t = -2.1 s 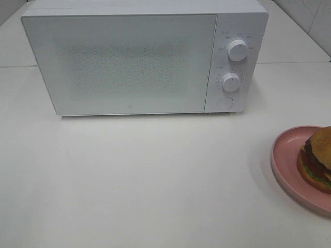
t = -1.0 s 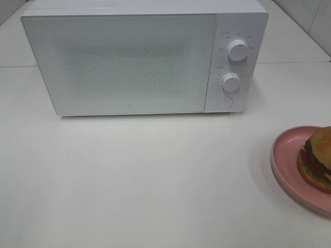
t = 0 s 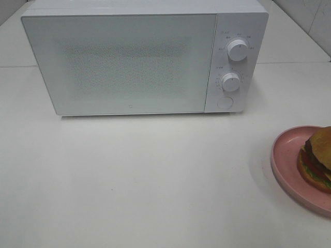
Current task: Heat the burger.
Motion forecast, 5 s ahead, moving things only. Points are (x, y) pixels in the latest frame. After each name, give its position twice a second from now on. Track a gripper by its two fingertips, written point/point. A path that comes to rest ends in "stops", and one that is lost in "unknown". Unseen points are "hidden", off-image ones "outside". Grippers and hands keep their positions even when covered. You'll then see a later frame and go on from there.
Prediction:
black robot gripper: outside outside (290, 69)/(288, 78) (224, 95)/(223, 103) (229, 96)/(230, 108) (230, 101)/(232, 112) (229, 109)/(230, 114) (234, 102)/(235, 105) (230, 100)/(231, 104) (225, 100)/(226, 104) (223, 100)/(224, 104)

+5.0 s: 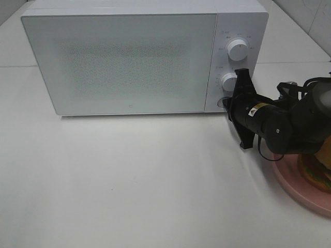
white microwave door: (126, 64) (126, 64) (123, 70) (110, 95) (96, 105) (82, 115) (79, 117) stops
black robot gripper: (223, 100)/(224, 104) (223, 100)/(224, 104) (222, 100)/(223, 104) (222, 100)/(223, 104) (222, 100)/(223, 104) (222, 100)/(223, 103) (230, 92)/(231, 96) (240, 83)/(241, 86) (235, 80)/(242, 97) (237, 101)/(243, 125) (249, 135)/(248, 156)

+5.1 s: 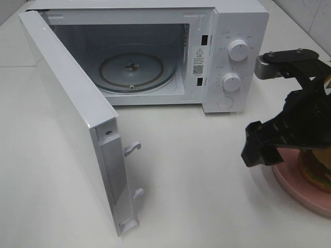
pink plate: (324, 172) (324, 172) (324, 172) (324, 172) (324, 172) (322, 171) (320, 170) (317, 169) (317, 162) (326, 150) (330, 137)
burger: (325, 160) (325, 160) (325, 160) (325, 160) (325, 160) (325, 157) (324, 155) (322, 153) (322, 147) (328, 136) hidden
black robot gripper: (251, 142)/(249, 162) (269, 153)/(269, 177) (267, 164)/(263, 186) (260, 169)/(249, 190) (263, 168)/(252, 191) (270, 169)/(260, 188) (276, 169)/(268, 185) (281, 172)/(275, 184) (287, 173)/(282, 181) (297, 165)/(294, 174) (309, 154)/(306, 163)

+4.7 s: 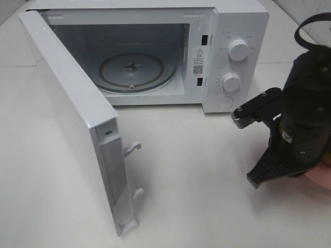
pink plate: (329, 145) (330, 132) (330, 118) (328, 119) (308, 127) (268, 119) (233, 109) (214, 102) (195, 94) (194, 98) (184, 103)
burger: (330, 132) hidden hidden (330, 104) (315, 99) (271, 91) (232, 83) (210, 76) (188, 70) (187, 74) (178, 80)
black robot gripper: (302, 162)/(298, 171) (314, 149)/(312, 158) (327, 136)/(325, 144) (327, 139)/(325, 147) (312, 145)/(311, 153) (283, 135)/(282, 144) (259, 125)/(259, 133) (246, 117)/(246, 125) (234, 110)/(233, 118) (235, 113)/(234, 120) (224, 116)/(223, 123)

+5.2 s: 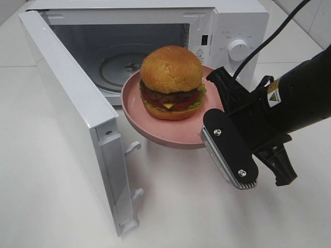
pink plate: (178, 104) (160, 100) (145, 89) (136, 84) (128, 78) (122, 72) (122, 67) (129, 64) stops
burger: (172, 83) (156, 82) (141, 72) (131, 66) (122, 61) (114, 55) (114, 51) (124, 49) stops
black robot gripper: (216, 117)/(215, 125) (190, 111)/(189, 117) (169, 98)/(169, 104) (155, 91)/(155, 97) (145, 85)/(145, 90) (136, 79)/(136, 84) (133, 74)/(133, 80) (139, 73)/(138, 79) (139, 67)/(141, 79) (139, 61)/(143, 80) (145, 62)/(148, 88)

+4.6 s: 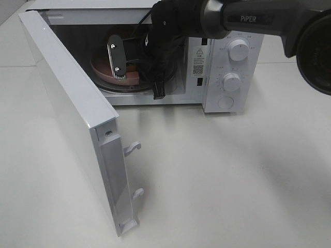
black robot gripper: (139, 60)/(143, 81) (146, 62)/(150, 89) (153, 65)/(157, 98) (160, 67)/(163, 106) (186, 79)/(186, 114) (212, 91)/(209, 122) (238, 102)/(232, 131) outside outside outside outside

